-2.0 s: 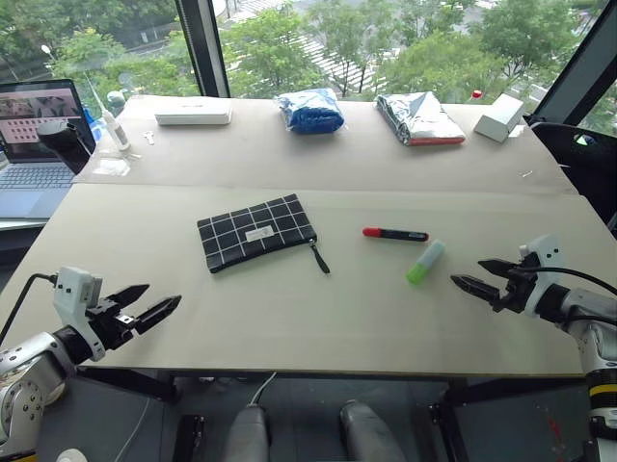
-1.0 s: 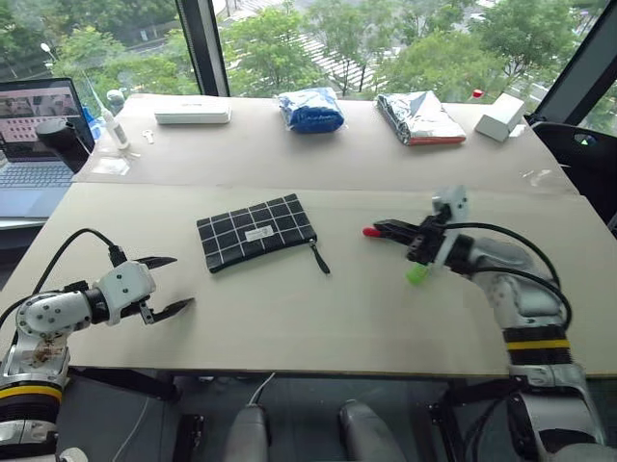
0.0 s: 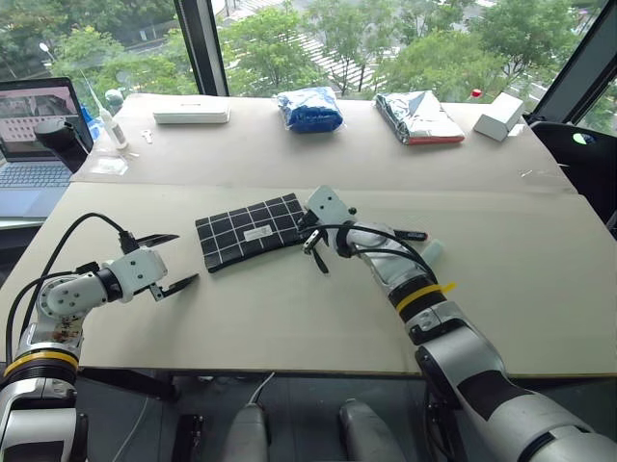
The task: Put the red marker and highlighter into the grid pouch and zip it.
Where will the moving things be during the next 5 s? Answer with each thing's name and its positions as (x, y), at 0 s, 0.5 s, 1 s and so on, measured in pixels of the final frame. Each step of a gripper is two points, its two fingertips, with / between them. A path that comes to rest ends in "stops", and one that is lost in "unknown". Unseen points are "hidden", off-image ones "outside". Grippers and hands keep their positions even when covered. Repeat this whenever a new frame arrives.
black grid pouch: (255, 232) (264, 233) (267, 233) (269, 233) (268, 232) (259, 229) (265, 227) (271, 225) (276, 224) (278, 224) (282, 225)
left gripper: (179, 236)/(199, 274) (185, 236)/(202, 275) (225, 233)/(239, 275) (246, 226)/(257, 267) (262, 250)/(263, 254) (258, 248)/(259, 252) (261, 246)/(263, 250) (264, 241)/(266, 245) (267, 240)/(269, 243) (271, 238)/(273, 242) (275, 238)/(277, 242)
right gripper: (297, 230)/(301, 219) (302, 236)/(309, 222) (305, 238)/(312, 222) (306, 238)/(313, 222) (306, 238)/(313, 222) (293, 203)/(311, 193) (311, 203)/(333, 192) (317, 231)/(334, 220) (305, 239)/(316, 231) (281, 245)/(288, 240) (262, 256)/(267, 250)

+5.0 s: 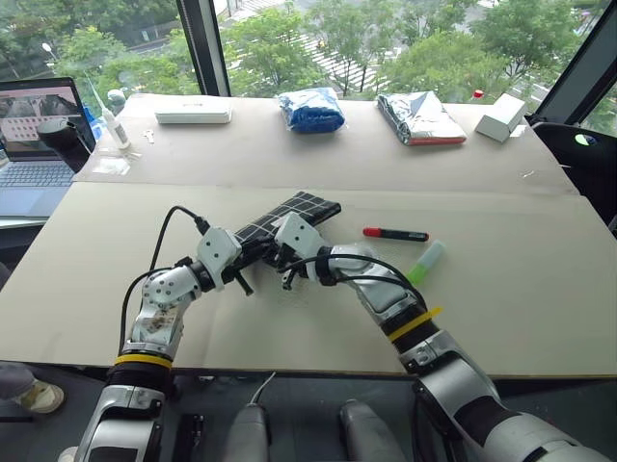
green highlighter: (425, 262) (425, 262) (425, 262) (425, 262) (425, 262) hidden (425, 262) hidden hidden (396, 231) (351, 218)
left gripper: (275, 238)/(277, 242) (279, 234)/(281, 238) (287, 235)/(289, 239) (288, 236)/(290, 240) (281, 232)/(283, 236) (278, 231)/(280, 235) (274, 230)/(276, 234) (273, 230)/(275, 234) (271, 230)/(273, 234) (258, 222)/(260, 228) (263, 228)/(265, 233)
right gripper: (262, 256)/(267, 250) (302, 311)/(315, 282) (393, 232)/(424, 223) (408, 244)/(437, 244) (417, 264)/(444, 261) (412, 261)/(439, 263) (408, 263)/(432, 267) (420, 269)/(433, 271) (450, 240)/(463, 235) (392, 243)/(403, 225) (350, 228)/(355, 209)

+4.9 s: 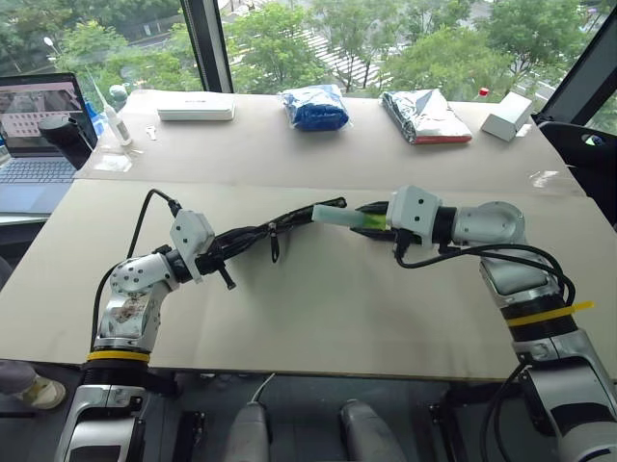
black marker with red cap: hidden hidden hidden hidden (395, 234) (395, 234) (395, 234) (396, 231) (397, 216) (399, 201) (370, 216)
left gripper: (263, 227)/(265, 233) (263, 229)/(265, 235) (266, 235)/(268, 241) (269, 242)/(271, 247) (270, 244)/(272, 249) (269, 239)/(271, 244) (269, 239)/(271, 244) (267, 239)/(269, 244) (268, 238)/(270, 243) stops
right gripper: (349, 228)/(355, 209) (353, 229)/(357, 210) (322, 238)/(325, 221) (292, 247)/(294, 232) (280, 248)/(283, 224) (329, 222)/(339, 182) (386, 229)/(401, 202) (385, 243)/(397, 219) (392, 228)/(401, 209) (398, 213)/(405, 200) (374, 224)/(379, 213)

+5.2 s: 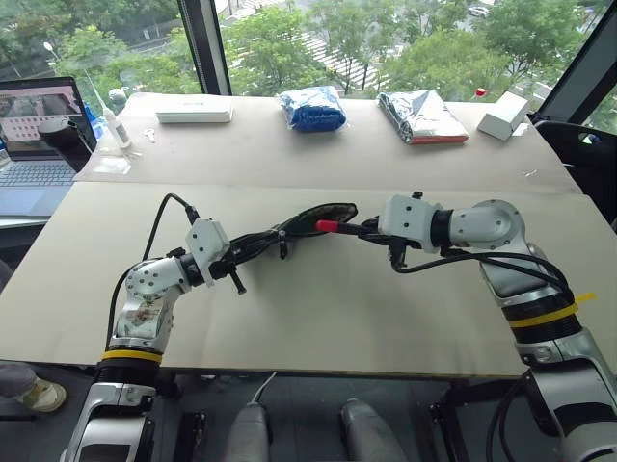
black grid pouch: (291, 231) (291, 233) (289, 233) (287, 231) (291, 229) (294, 230) (297, 231) (299, 232) (301, 231) stops
left gripper: (273, 234)/(275, 239) (273, 236)/(275, 241) (273, 237)/(275, 242) (274, 237)/(276, 242) (276, 235)/(278, 240) (278, 235)/(280, 240) (281, 235)/(282, 240) (282, 239)/(283, 244) stops
right gripper: (357, 236)/(361, 224) (333, 230)/(333, 222) (307, 236)/(307, 224) (285, 238)/(285, 220) (289, 236)/(291, 219) (283, 246)/(289, 231) (278, 255)/(287, 244) (324, 242)/(327, 236) (367, 229)/(370, 225) (373, 229)/(380, 222) (384, 258)/(405, 239)

